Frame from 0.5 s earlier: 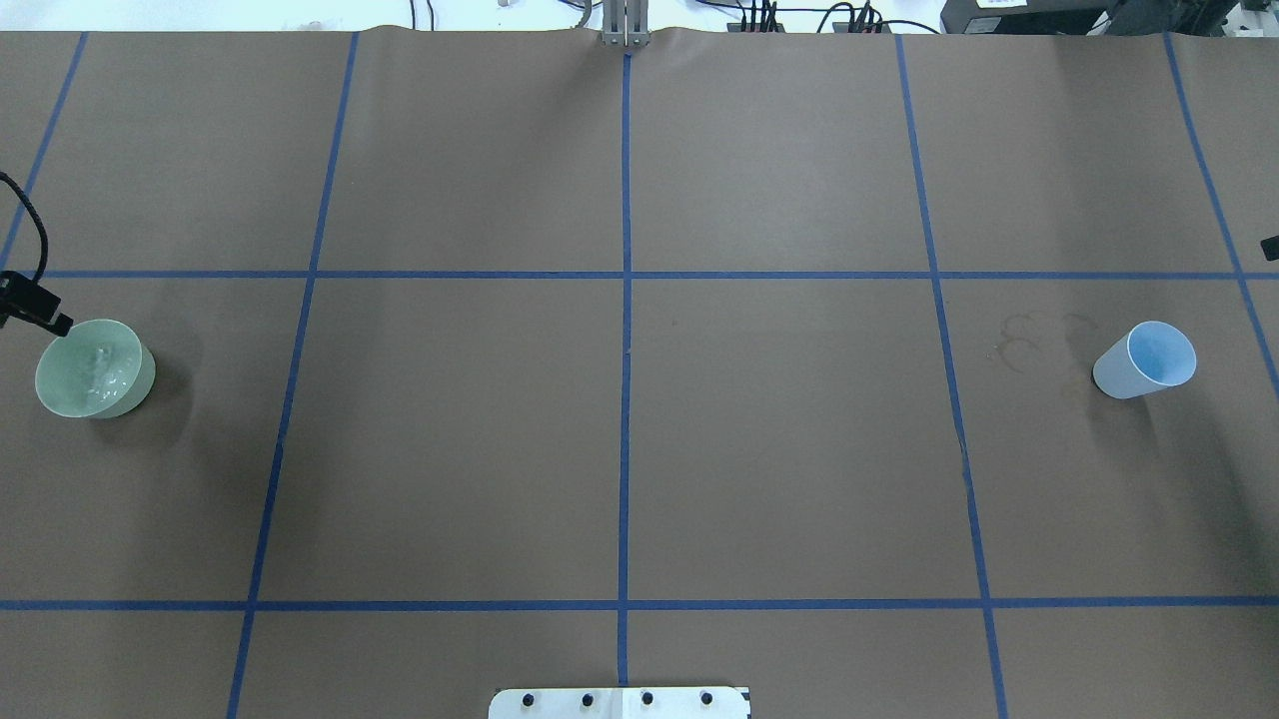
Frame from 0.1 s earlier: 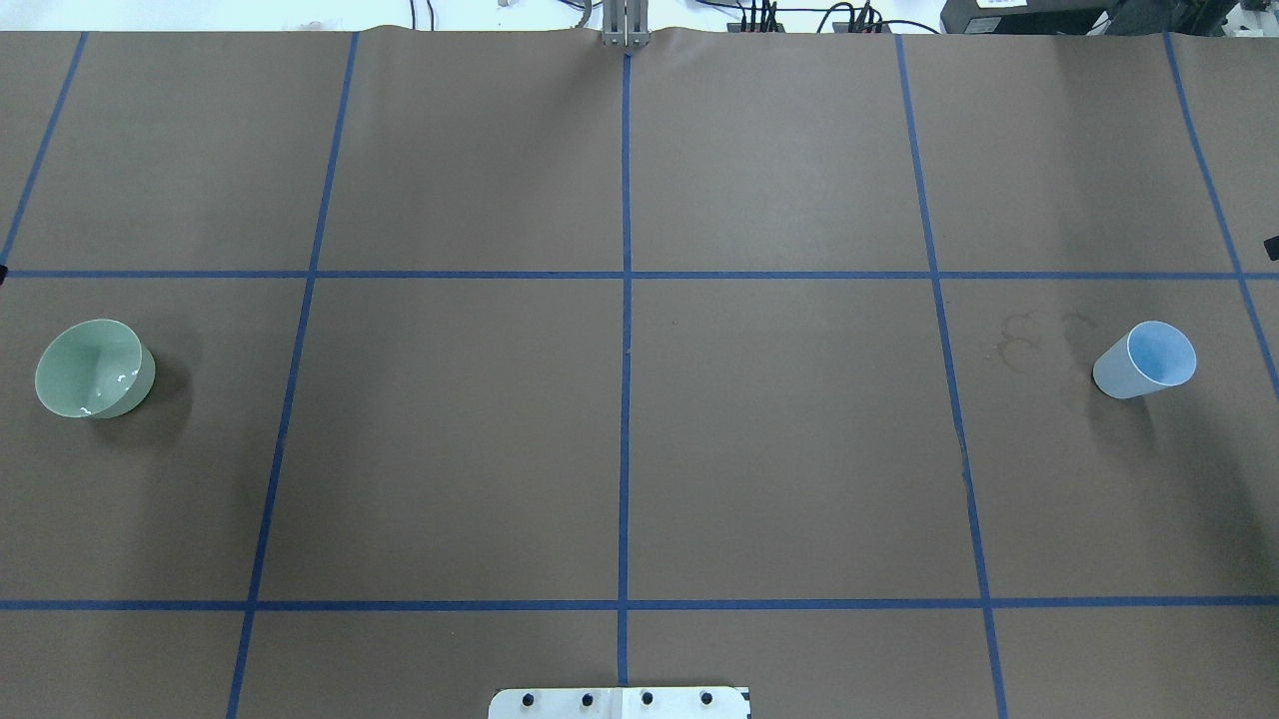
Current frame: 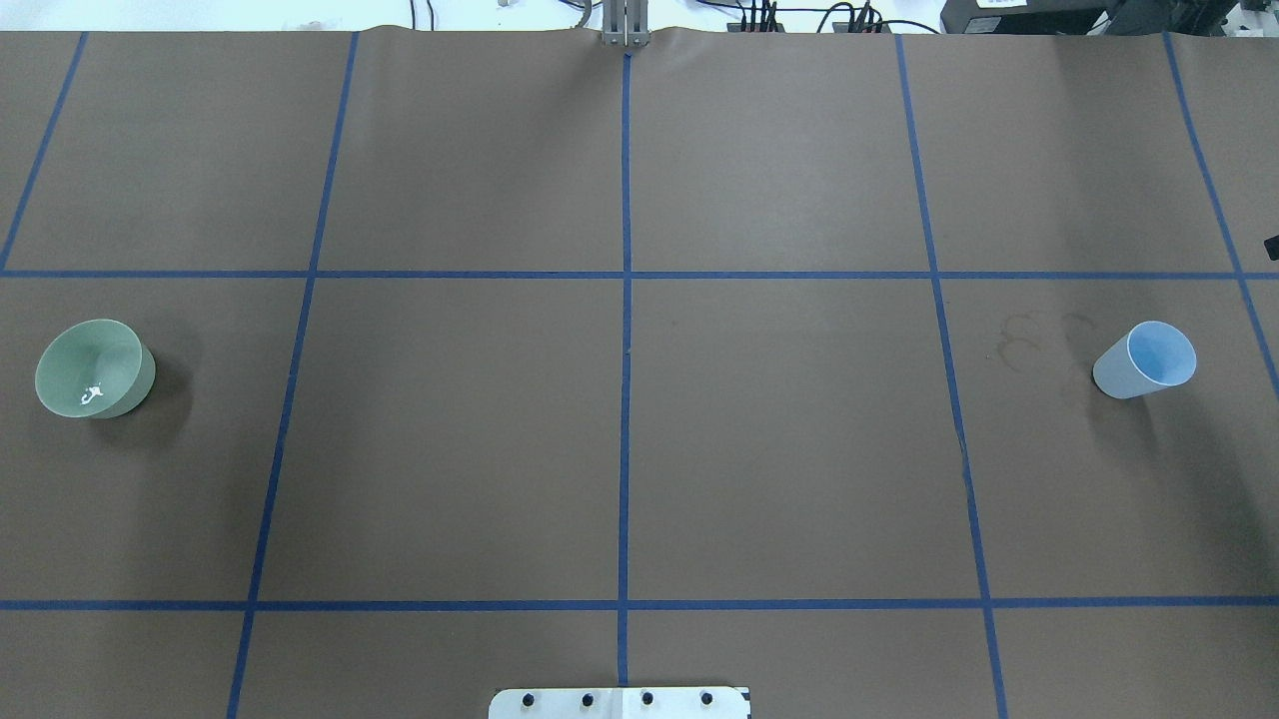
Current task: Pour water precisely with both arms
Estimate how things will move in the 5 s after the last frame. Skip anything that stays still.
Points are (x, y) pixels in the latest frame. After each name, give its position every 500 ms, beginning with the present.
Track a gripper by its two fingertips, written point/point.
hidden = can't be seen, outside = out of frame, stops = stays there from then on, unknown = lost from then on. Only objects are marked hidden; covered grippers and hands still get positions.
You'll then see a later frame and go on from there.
robot's right gripper: (1267, 252)/outside outside outside outside outside outside stops

